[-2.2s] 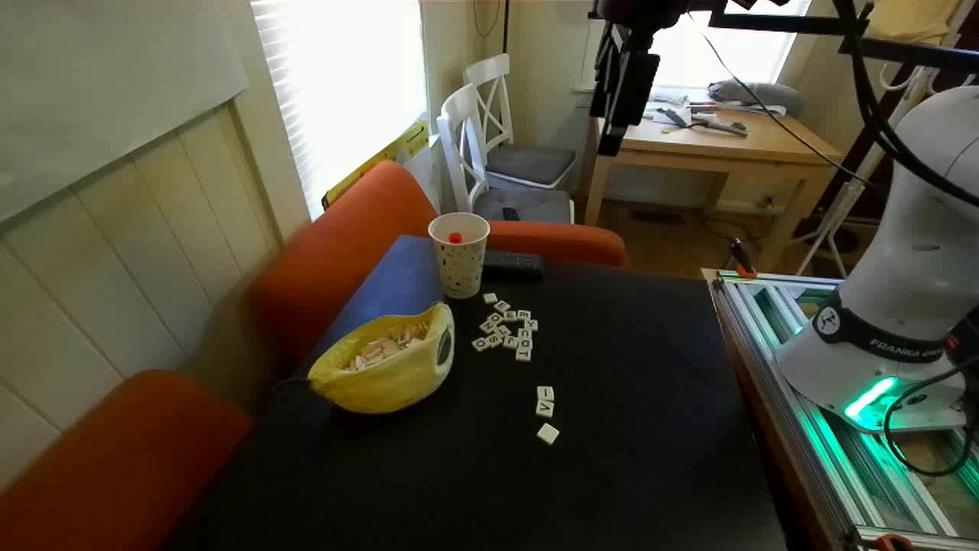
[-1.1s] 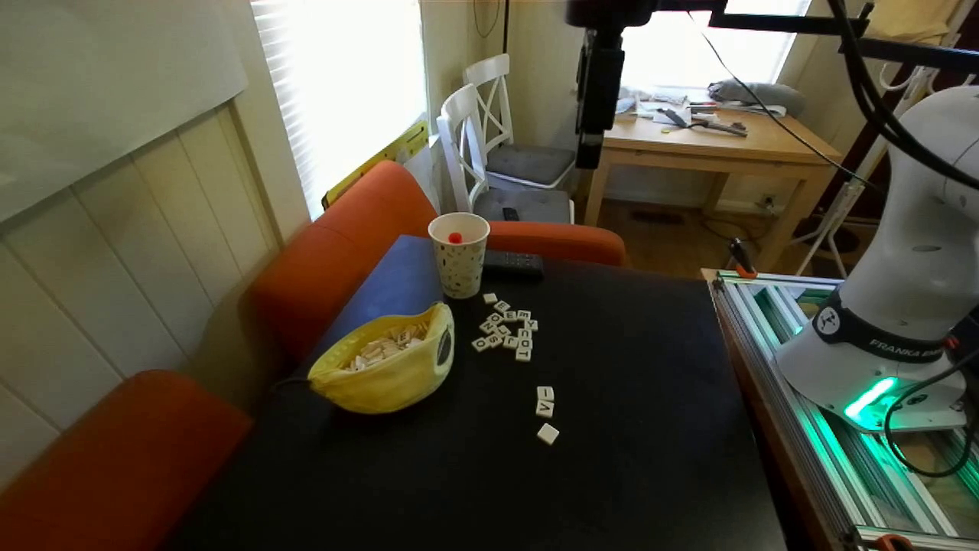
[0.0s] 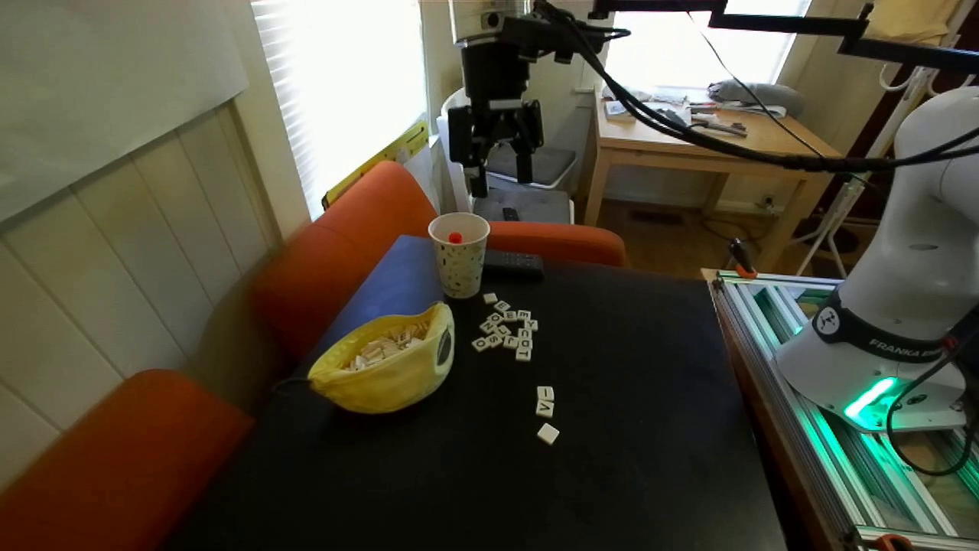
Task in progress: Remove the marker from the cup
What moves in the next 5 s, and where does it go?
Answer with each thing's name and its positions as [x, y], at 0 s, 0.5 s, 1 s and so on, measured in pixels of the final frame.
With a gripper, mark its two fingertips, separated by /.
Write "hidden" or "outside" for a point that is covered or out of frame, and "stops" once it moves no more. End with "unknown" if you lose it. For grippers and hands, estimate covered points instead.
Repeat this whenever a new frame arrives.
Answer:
gripper: [524, 183]/[483, 197] [520, 184]/[469, 195] [496, 196]/[433, 198] [477, 215]/[416, 210] [482, 212]/[427, 207] [484, 218]/[444, 216] [480, 229]/[446, 227] [476, 238]/[451, 237] [470, 243]/[444, 241] [467, 254]/[449, 253] [458, 234]/[445, 233]

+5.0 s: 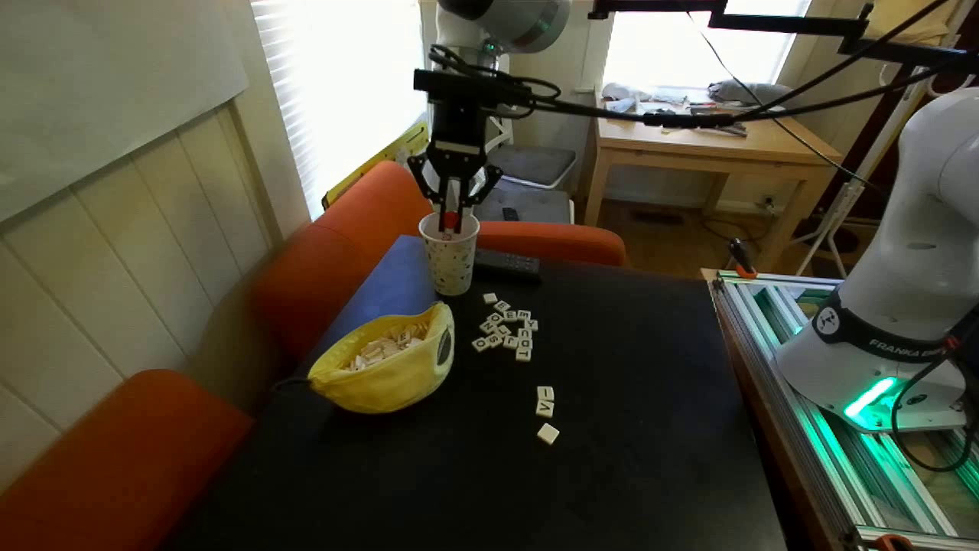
red marker: [448, 243] [460, 198] [479, 194] [480, 210] [483, 232] [501, 261] [524, 278] [534, 281] [535, 280] [533, 279] [534, 287]
gripper: [458, 234]/[445, 233] [474, 194]/[460, 191] [506, 188]/[495, 185] [498, 221]/[491, 219] [489, 232]/[482, 231] [525, 266]/[522, 267] [545, 283]/[544, 284] [552, 282]/[550, 284] stops

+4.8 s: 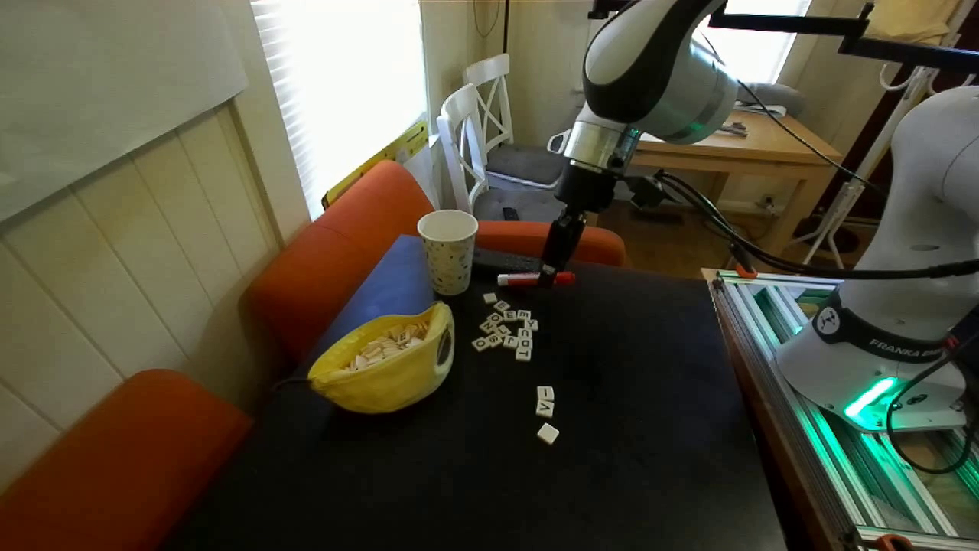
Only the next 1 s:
red marker: [535, 279] [532, 298] [532, 298]
gripper: [552, 282]/[544, 289] [558, 271]/[546, 280] [587, 232]/[559, 232]

